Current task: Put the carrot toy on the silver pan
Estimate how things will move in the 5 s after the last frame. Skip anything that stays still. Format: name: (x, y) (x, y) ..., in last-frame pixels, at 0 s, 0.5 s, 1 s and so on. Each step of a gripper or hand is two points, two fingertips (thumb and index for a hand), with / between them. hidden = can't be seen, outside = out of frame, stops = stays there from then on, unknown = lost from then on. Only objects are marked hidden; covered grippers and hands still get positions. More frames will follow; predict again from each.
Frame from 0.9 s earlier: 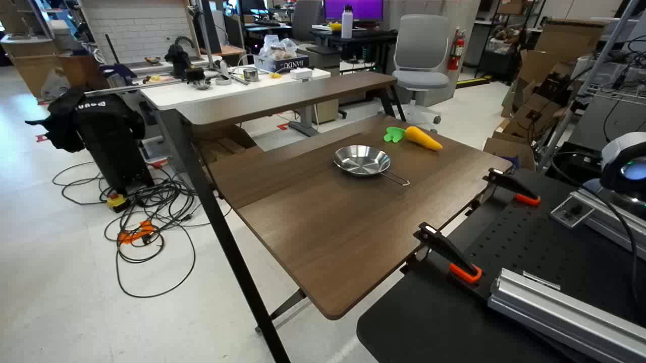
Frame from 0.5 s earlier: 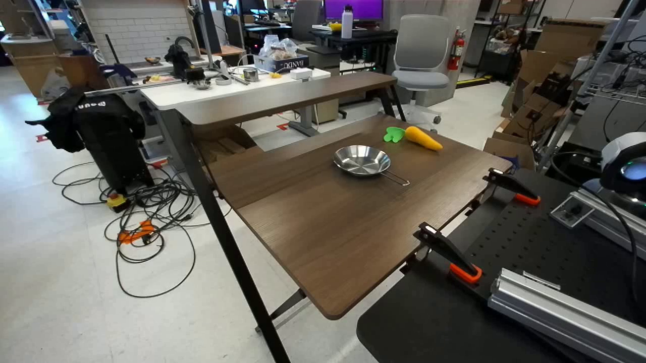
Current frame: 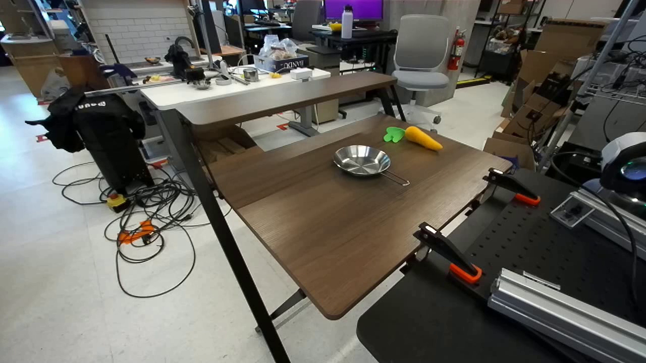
white VR controller: hidden hidden hidden hidden (606, 84) (595, 92) (581, 104) (578, 110) (579, 116) (582, 114) (605, 98)
human hand: outside outside outside outside (612, 84)/(583, 88) (602, 93)/(574, 95) (589, 105)/(560, 105) (585, 111)/(556, 110) (586, 117)/(557, 115) (590, 116)/(562, 117) (612, 100)/(584, 102)
gripper: outside outside (528, 33)/(501, 36) (490, 78)/(465, 86) (468, 96)/(445, 104) (448, 102)/(428, 111) (434, 116)/(416, 126) (431, 122)/(412, 132) (432, 127)/(414, 137) (428, 136)/(416, 143) (421, 138)/(418, 140)

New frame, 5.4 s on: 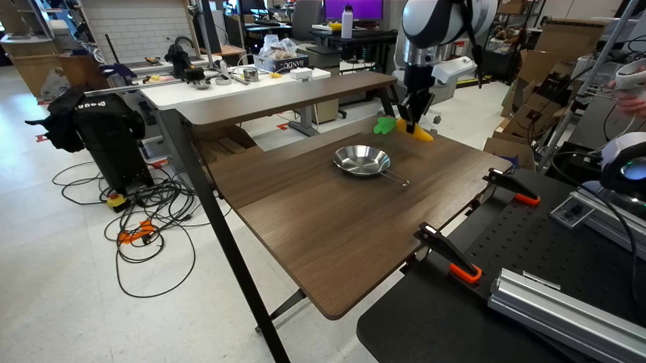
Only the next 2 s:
orange plush carrot toy: (405, 128) (388, 117) (373, 123) (368, 140) (364, 153)
gripper: (413, 130)/(411, 132) (397, 119)/(395, 120) (383, 125)/(381, 127) (379, 129)/(373, 134) (384, 123)/(369, 134)

